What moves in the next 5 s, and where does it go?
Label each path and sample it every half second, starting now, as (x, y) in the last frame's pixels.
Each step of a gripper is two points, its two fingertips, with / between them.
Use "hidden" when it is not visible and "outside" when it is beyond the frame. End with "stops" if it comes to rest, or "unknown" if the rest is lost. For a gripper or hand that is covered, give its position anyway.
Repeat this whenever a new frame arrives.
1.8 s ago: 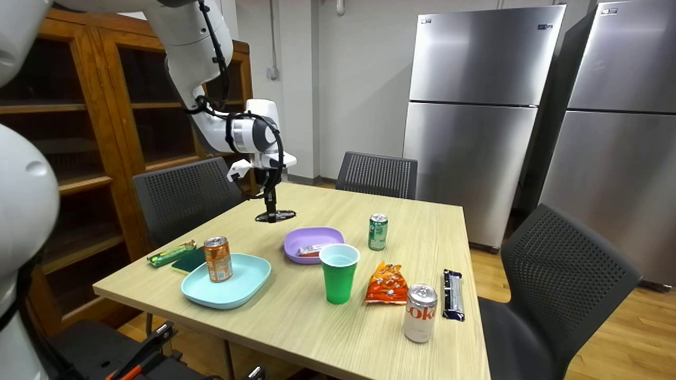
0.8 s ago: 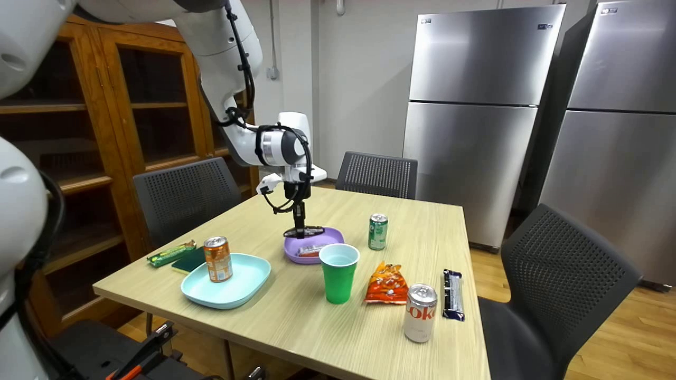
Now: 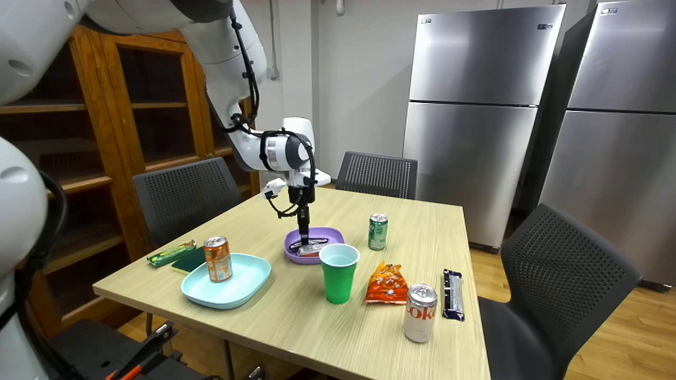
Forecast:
gripper: (306, 244)/(305, 238) (308, 226)/(306, 215) (309, 217)/(307, 206) (309, 217)/(306, 207) (317, 220)/(317, 208) (339, 219)/(342, 207) (355, 220)/(359, 208) (366, 222)/(371, 211) (373, 225)/(378, 214) (378, 226)/(384, 216) (379, 227)/(384, 217)

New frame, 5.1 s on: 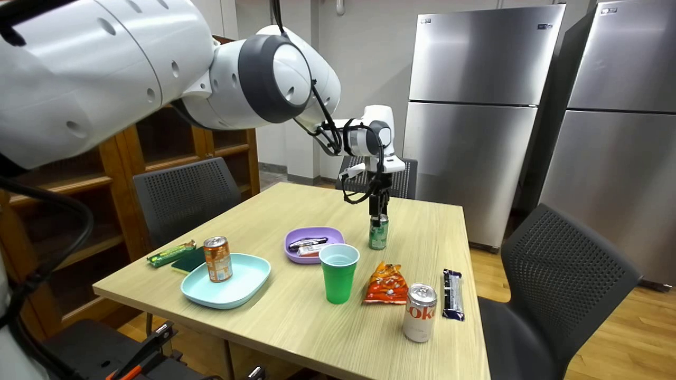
green soda can: (377, 232) (379, 231) (379, 231) (380, 223) (375, 207) (359, 201) (336, 205) (315, 211) (295, 219) (277, 225) (263, 232)
gripper: (378, 227)/(383, 217) (379, 230)/(383, 222) (379, 229)/(382, 223) (379, 223)/(383, 216) (378, 205)/(381, 198) (360, 196)/(363, 189) (336, 201)/(340, 193) (312, 213)/(316, 205) (294, 217)/(298, 209) (275, 223)/(279, 215) (261, 230)/(265, 222)

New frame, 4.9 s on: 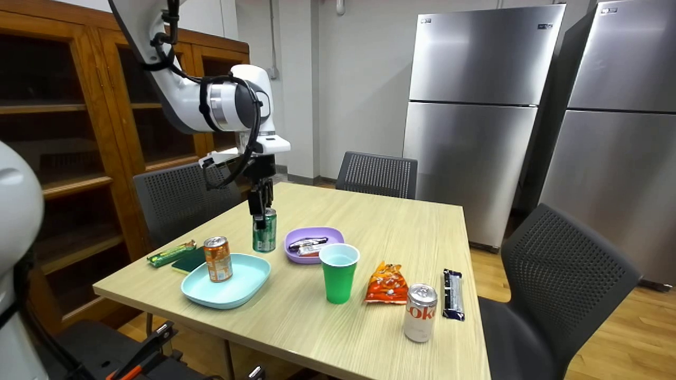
green soda can: (264, 230) (259, 237) (255, 245) (252, 252) (250, 256) stops
gripper: (264, 228)/(267, 220) (255, 236)/(260, 227) (254, 244)/(259, 234) (250, 251)/(255, 241) (249, 254)/(254, 243) (247, 255)/(253, 243) (247, 243)/(252, 229) (240, 226)/(240, 214) (224, 219)/(215, 209) (207, 218)/(194, 209) (204, 221)/(190, 212)

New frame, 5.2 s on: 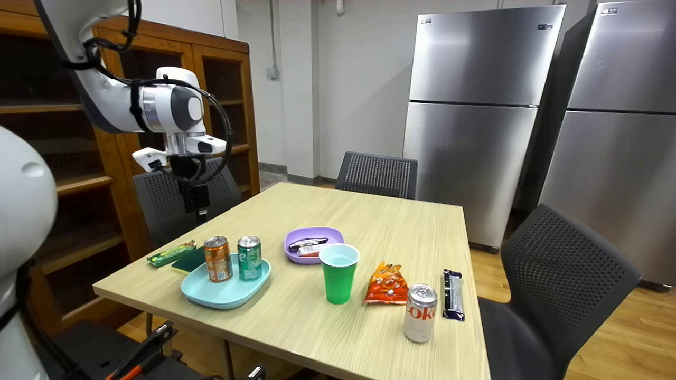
gripper: (204, 221)/(190, 212) (204, 221)/(190, 212) (204, 221)/(190, 212) (202, 221)/(188, 212) (185, 221)/(169, 213) (184, 232)/(167, 223) (182, 242)/(165, 234) (180, 247)/(163, 238) (181, 250)/(163, 242) (183, 253)/(165, 245) (181, 254)/(167, 247)

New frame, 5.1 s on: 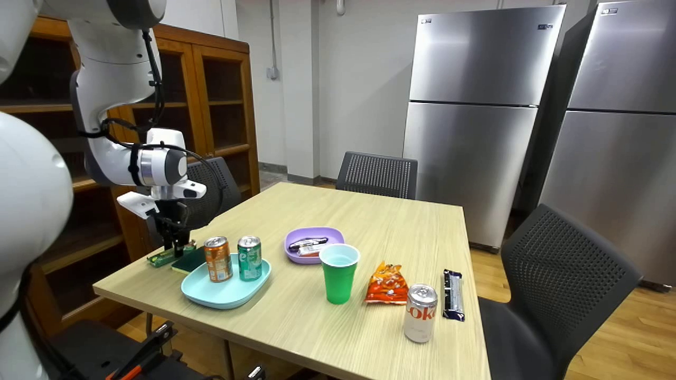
green granola bar: (172, 253) (171, 252) (177, 231) (203, 213) (232, 209) (264, 212) (288, 213) (302, 215) (310, 218) stops
gripper: (180, 254)/(169, 248) (179, 253)/(171, 250) (185, 232)/(178, 228) (209, 214)/(202, 210) (239, 210)/(232, 206) (271, 214)/(264, 209) (295, 216)/(289, 211) (307, 216)/(302, 211) (315, 221)/(310, 216) (314, 224)/(310, 220) (313, 226)/(309, 221)

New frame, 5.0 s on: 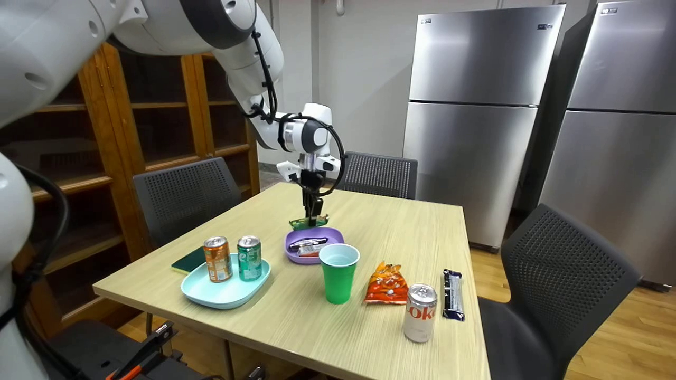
green granola bar: (309, 223) (309, 226) (310, 231) (311, 236) stops
gripper: (313, 226)/(309, 221) (313, 229)/(309, 225) (313, 231)/(309, 227) (316, 227)/(308, 219) (320, 210)/(310, 200) (325, 208)/(313, 197) (339, 213)/(326, 201) (342, 217)/(329, 204) (342, 218)/(329, 205) (360, 225)/(347, 210) (379, 239)/(370, 220)

